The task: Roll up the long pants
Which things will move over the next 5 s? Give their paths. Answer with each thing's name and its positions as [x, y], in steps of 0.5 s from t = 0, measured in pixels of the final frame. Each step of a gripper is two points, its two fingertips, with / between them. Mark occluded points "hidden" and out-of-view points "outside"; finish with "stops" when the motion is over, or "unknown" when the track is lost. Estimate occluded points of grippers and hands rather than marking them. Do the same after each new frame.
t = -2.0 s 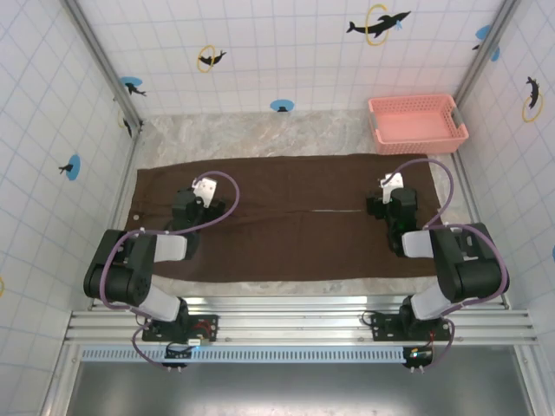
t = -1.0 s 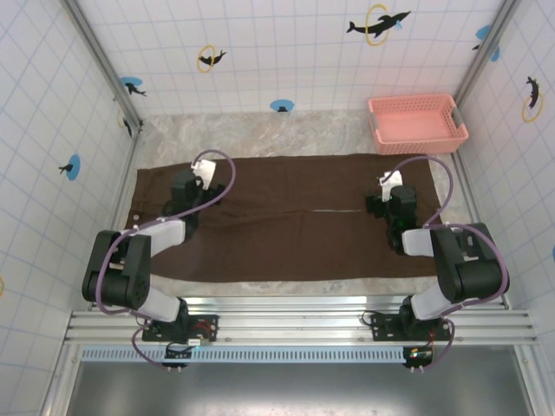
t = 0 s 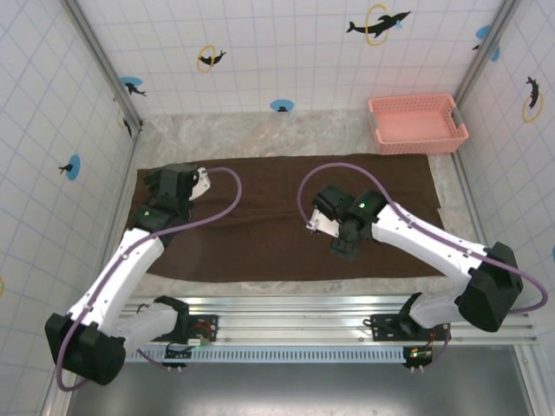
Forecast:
brown long pants: [287, 218] [287, 218] [287, 218] [287, 218] [287, 217] [287, 214] [286, 211] [288, 204] [291, 196] [291, 189] [291, 184]
robot's left gripper: [157, 171]/[174, 195] [145, 230]/[157, 256] [167, 249]/[172, 277] [178, 246]/[180, 274] [184, 246]/[185, 274] [192, 247]/[191, 276] [198, 245]/[197, 257] [188, 234]/[188, 234] [178, 182]/[178, 182] [195, 151]/[196, 151] [185, 139]/[193, 155]
robot's right gripper: [341, 251]/[351, 223] [333, 277]/[340, 252] [334, 282]/[342, 262] [342, 278]/[346, 269] [330, 243]/[330, 242] [339, 233]/[339, 232] [339, 227]/[340, 227] [349, 221]/[349, 220] [339, 180]/[339, 180] [337, 168]/[338, 167] [328, 159]/[341, 152]

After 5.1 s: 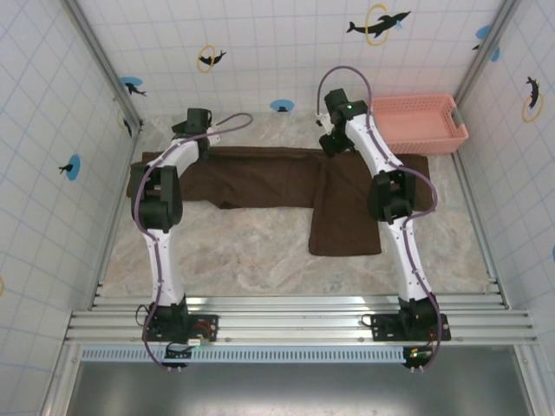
brown long pants: [290, 184] [290, 184] [290, 184] [289, 182] [287, 179] [284, 177] [284, 177] [284, 177] [284, 181] [285, 198] [286, 205]
robot's left gripper: [181, 131]/[193, 155] [170, 124]/[187, 147] [170, 158]/[187, 180] [168, 159]/[186, 181] [166, 159]/[183, 181] [154, 160]/[173, 182] [146, 158]/[165, 179] [144, 154]/[163, 174] [143, 163]/[163, 181] [138, 199]/[156, 214] [132, 199]/[155, 217]
robot's right gripper: [328, 153]/[342, 146] [328, 172]/[343, 162] [314, 251]/[328, 241] [314, 249]/[319, 246] [385, 176]/[387, 176] [416, 151]/[417, 151] [422, 155]/[443, 151] [383, 177]/[403, 175] [371, 182]/[390, 180] [374, 203]/[392, 200] [391, 205]/[412, 203]

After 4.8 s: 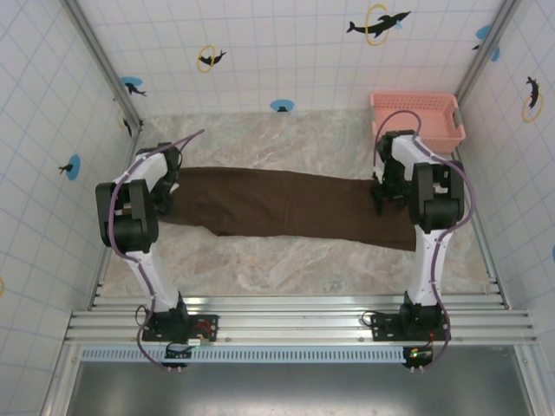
robot's left gripper: [133, 203]/[155, 220] [137, 174]/[161, 192] [153, 177]/[174, 196] [156, 172]/[177, 191] [156, 171]/[177, 190] [156, 172]/[176, 190] [157, 171]/[177, 189] [156, 160]/[176, 176] [185, 161]/[205, 179] [197, 165]/[216, 182] [201, 167]/[220, 185]
robot's right gripper: [379, 214]/[398, 210] [410, 220]/[433, 222] [420, 230]/[440, 234] [420, 235]/[434, 238] [426, 239]/[427, 239] [435, 229]/[435, 229] [426, 244]/[437, 246] [420, 236]/[441, 240] [425, 241]/[450, 246] [427, 243]/[446, 247] [430, 238]/[432, 239]

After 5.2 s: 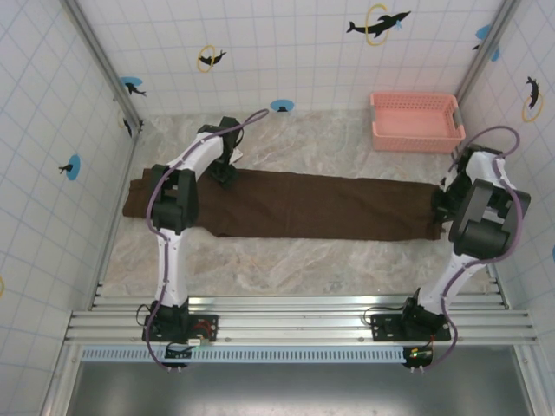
brown long pants: [286, 205] [291, 201] [295, 198] [299, 194] [285, 193] [259, 194] [236, 196] stops
robot's left gripper: [204, 168]/[223, 185] [247, 171]/[268, 186] [282, 191]/[303, 207] [288, 192]/[309, 206] [304, 182]/[330, 188] [120, 187]/[155, 181] [126, 223]/[160, 217] [124, 228]/[158, 223] [121, 227]/[155, 222] [130, 223]/[164, 215] [135, 223]/[169, 217]
robot's right gripper: [434, 222]/[436, 223] [453, 178]/[455, 179] [437, 161]/[439, 162] [420, 136]/[422, 137] [393, 122]/[395, 123] [291, 136]/[292, 136] [201, 175]/[203, 174] [176, 186]/[184, 185] [201, 146]/[214, 146] [226, 185]/[239, 181] [220, 204]/[233, 200]

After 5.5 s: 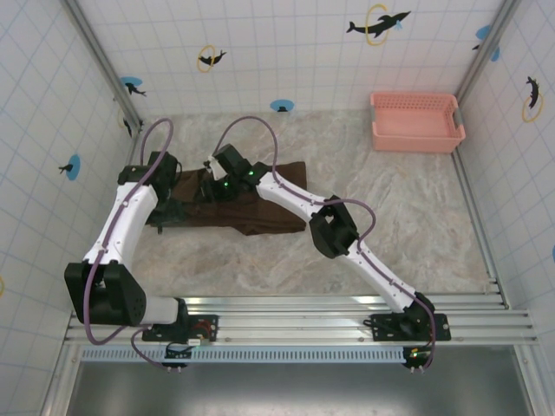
robot's left gripper: [136, 227]/[171, 223] [134, 232]/[168, 229] [131, 234]/[166, 232] [135, 225]/[170, 220] [162, 203]/[194, 197] [164, 188]/[193, 185] [180, 182]/[181, 182] [164, 186]/[165, 186] [146, 156]/[155, 156] [135, 159]/[165, 161] [145, 186]/[176, 188]
robot's right gripper: [196, 198]/[209, 197] [183, 181]/[195, 184] [181, 164]/[192, 173] [171, 165]/[184, 176] [181, 160]/[193, 173] [186, 156]/[196, 169] [191, 154]/[200, 169] [219, 156]/[235, 165] [286, 204]/[305, 207] [287, 210]/[306, 211] [290, 206]/[308, 206]

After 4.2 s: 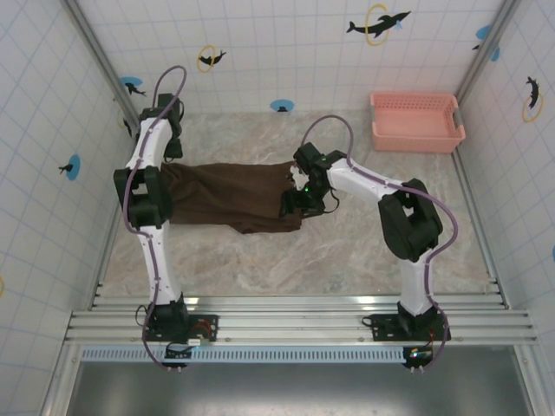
brown long pants: [227, 196] [227, 196] [227, 196] [227, 196] [224, 197] [220, 198] [218, 199] [219, 198] [233, 194] [257, 195] [265, 201]
robot's left gripper: [141, 155]/[167, 156] [134, 166]/[165, 168] [151, 192]/[178, 193] [169, 202]/[169, 202] [142, 207]/[142, 207] [122, 229]/[152, 222] [148, 222]/[176, 210] [165, 215]/[192, 205] [175, 194]/[202, 188] [224, 169]/[249, 163] [253, 159]/[274, 150]
robot's right gripper: [282, 216]/[301, 217] [290, 208]/[309, 209] [291, 203]/[308, 204] [295, 208]/[313, 209] [293, 208]/[307, 210] [291, 212]/[304, 212] [280, 174]/[296, 173] [281, 178]/[292, 178] [292, 184]/[293, 184] [314, 222]/[316, 222] [290, 251]/[307, 249]

